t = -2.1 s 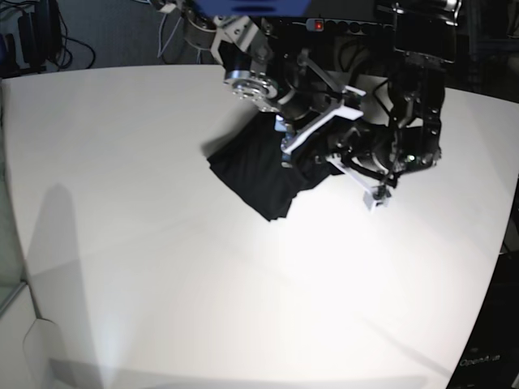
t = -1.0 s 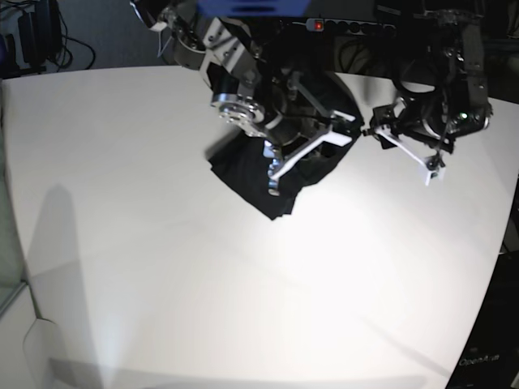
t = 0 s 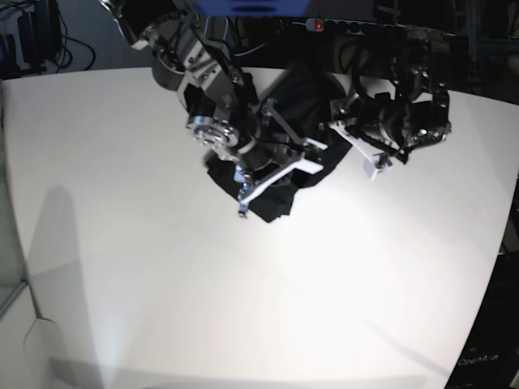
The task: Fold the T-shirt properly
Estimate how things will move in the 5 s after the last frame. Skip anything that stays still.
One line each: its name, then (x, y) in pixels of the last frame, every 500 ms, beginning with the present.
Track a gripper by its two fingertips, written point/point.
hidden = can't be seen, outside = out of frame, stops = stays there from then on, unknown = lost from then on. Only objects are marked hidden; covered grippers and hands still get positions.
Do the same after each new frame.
black T-shirt: (285, 148) (290, 157) (279, 168) (273, 170) (274, 170) (275, 170) (277, 172) (289, 172) (301, 172) (309, 172) (302, 171)
robot's left gripper: (350, 105)/(327, 109) (376, 150)/(352, 153) (349, 183)/(325, 188) (349, 217)/(322, 222) (402, 166)/(377, 174) (368, 161)/(344, 167) (371, 162)/(346, 167) (370, 159)/(346, 165) (372, 153)/(347, 158) (384, 165)/(359, 170) (401, 169)/(376, 176)
robot's right gripper: (285, 174)/(285, 177) (285, 175)/(284, 177) (284, 161)/(283, 164) (283, 160)/(283, 162) (284, 173)/(284, 176) (306, 201)/(305, 204) (326, 206)/(326, 209) (357, 206)/(357, 209) (375, 189)/(375, 191) (388, 189)/(388, 192) (359, 202)/(358, 205)

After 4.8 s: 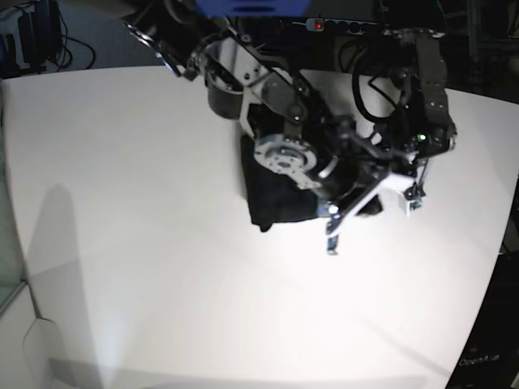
black T-shirt: (306, 172) (296, 170) (296, 170) (295, 170) (293, 169) (293, 169) (293, 169) (295, 173) (293, 178) (289, 182) (289, 183)
robot's left gripper: (388, 161)/(363, 166) (402, 167)/(378, 175) (445, 168)/(423, 180) (467, 140)/(448, 156) (466, 139)/(447, 154) (460, 136)/(439, 147) (412, 126)/(387, 128) (388, 136)/(363, 137) (377, 200)/(353, 204) (432, 169)/(407, 174) (379, 166)/(356, 171)
robot's right gripper: (371, 202)/(371, 204) (360, 203)/(360, 205) (359, 203)/(359, 205) (364, 181)/(363, 183) (363, 155)/(361, 188) (254, 223)/(251, 229) (209, 196)/(208, 197) (230, 156)/(229, 158) (269, 116)/(268, 118) (210, 162)/(209, 163) (203, 202)/(202, 203)

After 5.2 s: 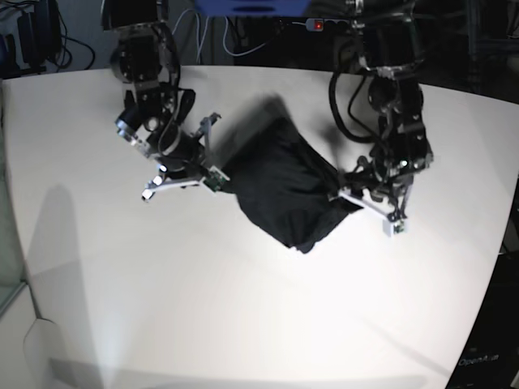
black T-shirt: (289, 184) (262, 186) (256, 183) (241, 179) (230, 175) stops
robot's left gripper: (367, 192)/(345, 198) (296, 236)/(273, 239) (352, 201)/(330, 207) (339, 172)/(317, 178) (328, 141)/(304, 140) (399, 153)/(373, 150) (420, 112)/(405, 104) (396, 84)/(396, 84) (365, 29)/(365, 29) outside (385, 20)/(385, 20)
robot's right gripper: (211, 178)/(209, 179) (243, 128)/(242, 129) (220, 145)/(219, 147) (196, 158)/(195, 160) (170, 177)/(169, 178) (118, 174)/(116, 175) (77, 121)/(75, 121) (63, 59)/(61, 59) (101, 7)/(99, 6) (135, 3)/(134, 3) (142, 4)/(141, 4)

